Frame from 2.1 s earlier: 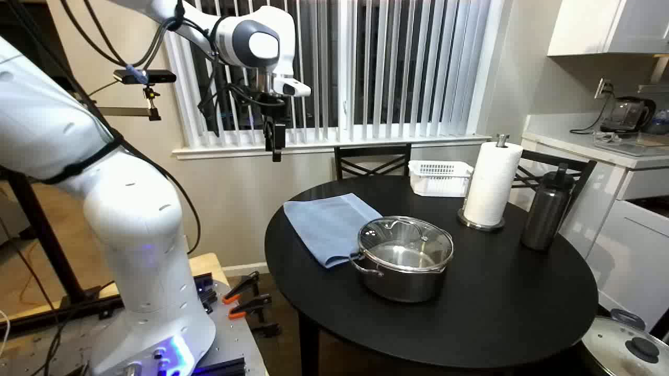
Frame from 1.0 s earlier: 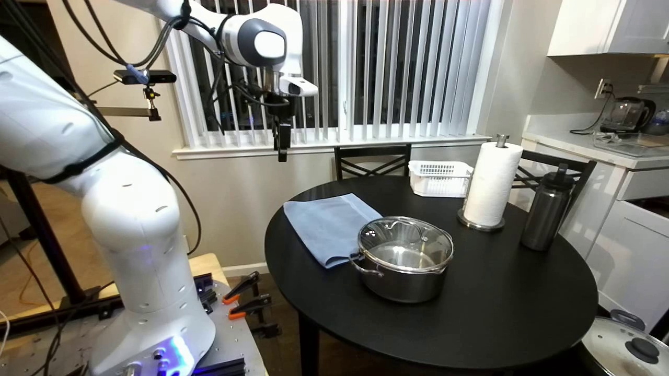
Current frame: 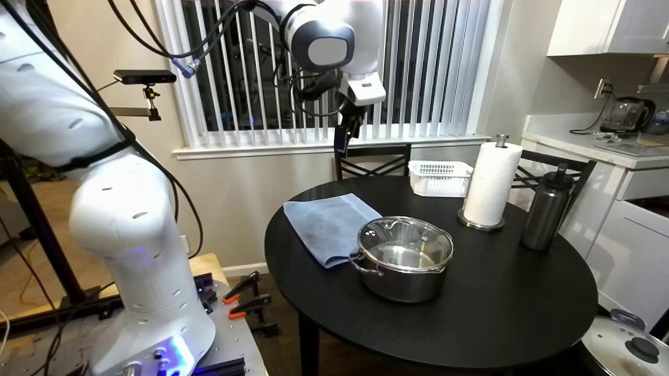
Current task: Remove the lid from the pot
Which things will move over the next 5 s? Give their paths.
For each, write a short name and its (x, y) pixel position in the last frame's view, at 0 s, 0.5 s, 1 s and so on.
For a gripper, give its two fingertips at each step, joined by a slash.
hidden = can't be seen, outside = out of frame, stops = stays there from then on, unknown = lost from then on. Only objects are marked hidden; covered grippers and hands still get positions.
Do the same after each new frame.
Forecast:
gripper: (342, 157)/(355, 139) (343, 157)/(356, 139) (343, 157)/(356, 139) (343, 157)/(356, 139) (343, 157)/(356, 139) (376, 166)/(393, 145) (383, 197)/(404, 180) (388, 215)/(412, 200) (393, 224)/(417, 210) stops

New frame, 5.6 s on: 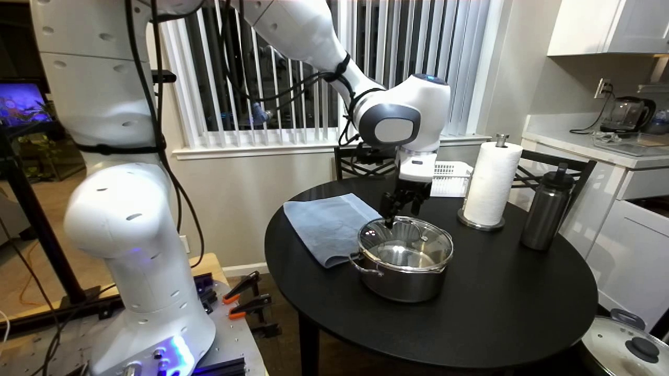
glass pot lid: (406, 242) (406, 242) (406, 242) (406, 242) (406, 242) (405, 239) (404, 223) (403, 208) (386, 189) (372, 190) (363, 199)
gripper: (389, 227)/(413, 215) (387, 227)/(410, 216) (399, 232)/(421, 220) (395, 229)/(415, 217) (393, 227)/(410, 217) (397, 228)/(405, 223) (399, 227)/(403, 224) (400, 202)/(403, 199) (382, 173)/(384, 170) (360, 174)/(361, 172) (363, 188)/(364, 186)

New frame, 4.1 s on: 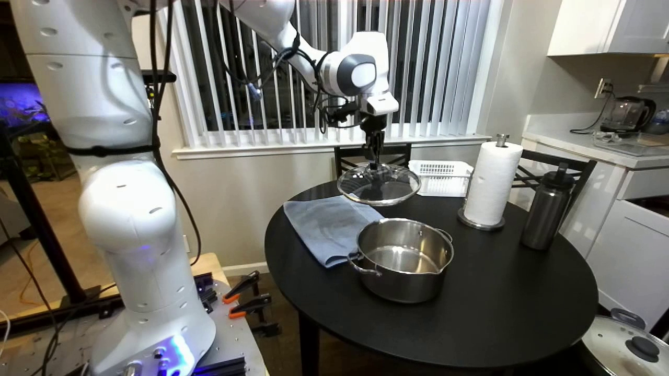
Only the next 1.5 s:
glass pot lid: (378, 184) (369, 192) (362, 202) (357, 216)
gripper: (375, 170)/(376, 167) (360, 178)/(361, 176) (362, 190)/(363, 189) (355, 200)/(356, 198)

